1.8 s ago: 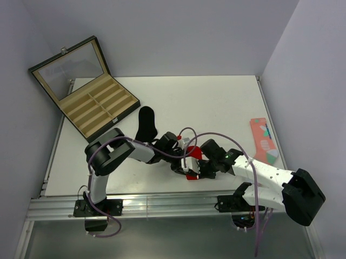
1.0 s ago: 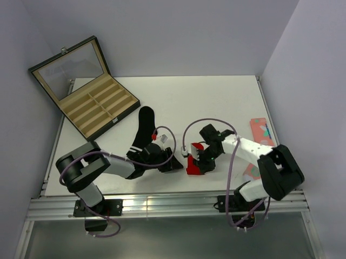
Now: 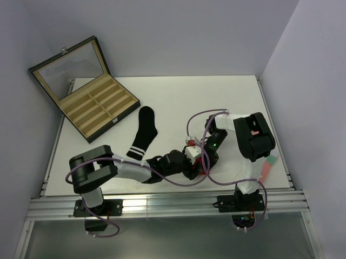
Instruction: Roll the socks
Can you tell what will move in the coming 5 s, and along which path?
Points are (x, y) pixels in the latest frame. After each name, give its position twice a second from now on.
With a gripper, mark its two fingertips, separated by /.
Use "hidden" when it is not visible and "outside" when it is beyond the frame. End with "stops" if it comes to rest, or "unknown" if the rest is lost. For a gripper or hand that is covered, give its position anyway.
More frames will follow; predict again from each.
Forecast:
red sock: (201, 159) (201, 160) (202, 160) (202, 160) (202, 160) (203, 160) (204, 160) (207, 160) (212, 160) stops
robot's left gripper: (196, 161)/(203, 170) (194, 166)/(200, 175) (194, 166)/(199, 174) (193, 163)/(200, 173) (196, 165)/(201, 175) (199, 166)/(204, 176) (204, 170)/(205, 173) (206, 169)/(207, 171) (210, 174)/(211, 176) stops
robot's right gripper: (205, 172)/(205, 171) (206, 172)/(206, 171) (206, 171)/(206, 171) (207, 172)/(207, 171) (207, 172)/(207, 171) (207, 172)/(207, 171) (209, 172)/(209, 171) (210, 167)/(211, 165) (214, 153)/(217, 150) (218, 152)/(221, 149) (212, 152)/(215, 149)

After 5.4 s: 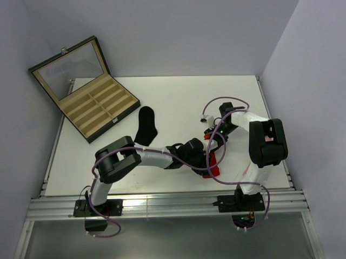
red sock: (212, 158) (210, 157) (205, 154) (202, 153) (202, 154) (201, 156) (201, 156) (200, 156) (199, 156) stops
robot's left gripper: (209, 173)/(211, 174) (208, 172)/(210, 174) (202, 169)/(204, 170) (201, 169)/(202, 169) (200, 170)/(202, 170) (200, 170)/(201, 170) (198, 169)/(200, 169) stops
robot's right gripper: (210, 152)/(213, 150) (211, 151)/(211, 151) (201, 146)/(201, 146) (199, 145)/(201, 144) (200, 133)/(204, 130) (216, 141)/(219, 137) (212, 166)/(212, 158) (206, 173)/(205, 164) (203, 172)/(202, 164) (203, 173)/(202, 165) (201, 171)/(200, 167)

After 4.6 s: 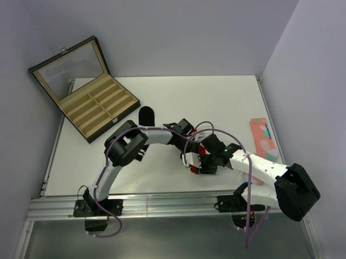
red sock: (198, 156) (196, 156) (194, 155) (194, 155) (194, 155) (193, 156) (191, 156) (185, 157) (183, 159) stops
robot's left gripper: (197, 169)/(199, 169) (195, 169)/(197, 168) (191, 165)/(196, 164) (181, 149)/(187, 147) (183, 143)/(189, 142) (189, 149)/(192, 149) (182, 147)/(182, 147) (177, 145)/(177, 145) (176, 144)/(176, 144) (165, 143)/(170, 142) (168, 160)/(172, 161)
robot's right gripper: (203, 173)/(202, 165) (200, 170)/(200, 166) (198, 168)/(198, 165) (198, 167)/(197, 164) (198, 167)/(197, 164) (198, 167)/(197, 164) (195, 166)/(195, 163) (189, 167)/(189, 164) (187, 167)/(186, 165) (188, 170)/(188, 169) (189, 169)/(189, 167)

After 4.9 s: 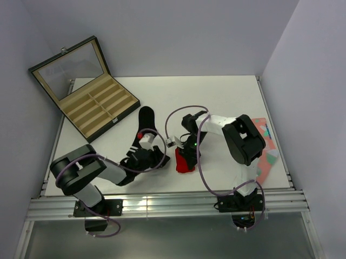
red sock: (185, 161) (185, 161) (187, 161) (188, 161) (190, 161) (193, 159) (195, 156) (198, 153) (198, 154) (196, 158) (195, 159)
robot's left gripper: (165, 157)/(169, 157) (174, 160)/(180, 163) (183, 161)/(188, 165) (185, 166)/(189, 171) (191, 167)/(192, 169) (196, 164)/(196, 164) (197, 158)/(197, 158) (199, 160)/(199, 160) (197, 162)/(197, 162) (195, 164)/(195, 164) (195, 165)/(195, 165)
robot's right gripper: (189, 169)/(189, 167) (189, 170)/(189, 168) (190, 170)/(189, 168) (190, 171)/(190, 169) (192, 169)/(193, 168) (197, 164)/(198, 161) (199, 152)/(201, 147) (208, 142)/(211, 136) (212, 155)/(213, 149) (205, 166)/(204, 159) (201, 170)/(200, 162)

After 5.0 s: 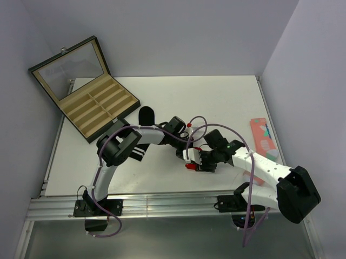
red sock: (195, 159) (194, 159) (191, 159) (190, 158) (190, 158) (188, 158) (179, 158) (176, 161) (173, 163) (172, 165) (174, 168)
robot's left gripper: (195, 165)/(195, 165) (194, 165)/(194, 165) (190, 165)/(192, 164) (179, 152)/(184, 152) (181, 148)/(186, 148) (185, 152)/(185, 152) (169, 150)/(169, 150) (169, 151)/(169, 151) (165, 154)/(165, 154) (160, 156)/(163, 155) (154, 163)/(158, 163)
robot's right gripper: (200, 171)/(199, 163) (199, 171)/(197, 163) (196, 167)/(196, 165) (195, 165)/(195, 164) (195, 165)/(195, 164) (195, 165)/(195, 164) (186, 161)/(185, 160) (182, 168)/(181, 166) (178, 170)/(178, 169) (178, 172)/(178, 171) (179, 174)/(179, 173)

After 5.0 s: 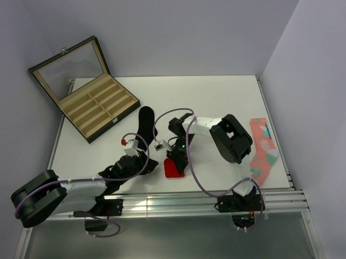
robot's left gripper: (153, 162)/(157, 162) (166, 167)/(171, 169) (172, 167)/(178, 171) (174, 168)/(179, 173) (176, 170)/(178, 172) (179, 170)/(179, 170) (179, 170)/(179, 170) (180, 170)/(180, 170) (182, 169)/(182, 169) stops
robot's right gripper: (179, 174)/(179, 173) (179, 174)/(179, 173) (179, 174)/(179, 173) (180, 174)/(180, 173) (181, 174)/(181, 173) (182, 173)/(183, 170) (184, 156)/(186, 152) (194, 159)/(194, 152) (189, 170)/(188, 161) (187, 177)/(185, 169) (185, 176)/(183, 168)

